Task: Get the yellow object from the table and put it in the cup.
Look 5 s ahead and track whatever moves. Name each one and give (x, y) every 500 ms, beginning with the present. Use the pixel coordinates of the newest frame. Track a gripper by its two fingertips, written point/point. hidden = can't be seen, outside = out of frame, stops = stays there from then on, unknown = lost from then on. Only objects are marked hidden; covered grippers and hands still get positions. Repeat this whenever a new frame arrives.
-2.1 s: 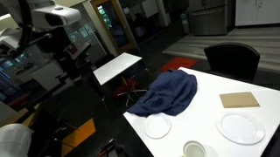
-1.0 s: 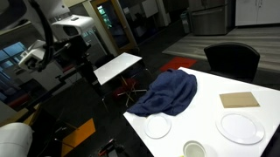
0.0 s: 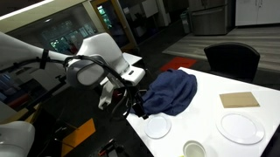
gripper: (147, 117)/(143, 103) (154, 139)/(151, 124) (156, 149)/(154, 132) (158, 149)/(156, 133) (163, 152)/(159, 135) (165, 152)/(161, 136) (168, 155)/(166, 140) outside/(170, 143) outside/(175, 145) outside/(177, 147) (180, 155)/(180, 151)

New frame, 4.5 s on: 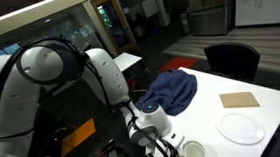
yellow highlighter: (188, 155) (186, 149) (185, 144) (184, 135) (186, 126) (188, 118) (190, 117) (196, 120) (206, 134) (213, 147) (220, 147)
gripper: outside/(177, 148) (180, 155)/(180, 151) (178, 152)/(177, 148) (178, 140)/(177, 137) (180, 131)/(178, 128) (183, 124)/(182, 122) (184, 121)/(182, 118) (188, 125)/(187, 122) (199, 139)/(197, 135) (205, 155)/(203, 151) (206, 155)/(203, 151)

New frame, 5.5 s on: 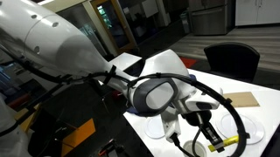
yellow highlighter: (227, 143) (237, 131) (237, 131) (234, 136) (232, 140) (232, 143) (231, 141) (228, 140) (223, 142) (212, 144) (200, 146)
gripper: (221, 150)/(217, 145) (234, 140)/(229, 136) (238, 138)/(231, 135) (239, 147)/(231, 146) (240, 149)/(232, 149) (241, 150)/(233, 150) (240, 148)/(232, 149) (236, 147)/(228, 150) (231, 145)/(223, 148) (213, 141)/(207, 144) (199, 144)/(193, 146)

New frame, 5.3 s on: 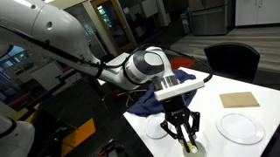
yellow highlighter: (191, 148) (192, 150) (192, 153) (193, 153) (193, 152) (193, 152) (191, 155) stops
gripper: (195, 148)/(189, 150) outside outside (201, 154)/(196, 155) (200, 152)/(195, 155) (200, 151)/(196, 154) (205, 150)/(196, 155) (212, 141)/(192, 153) (225, 123)/(199, 138) (222, 116)/(192, 126) (214, 110)/(189, 114)

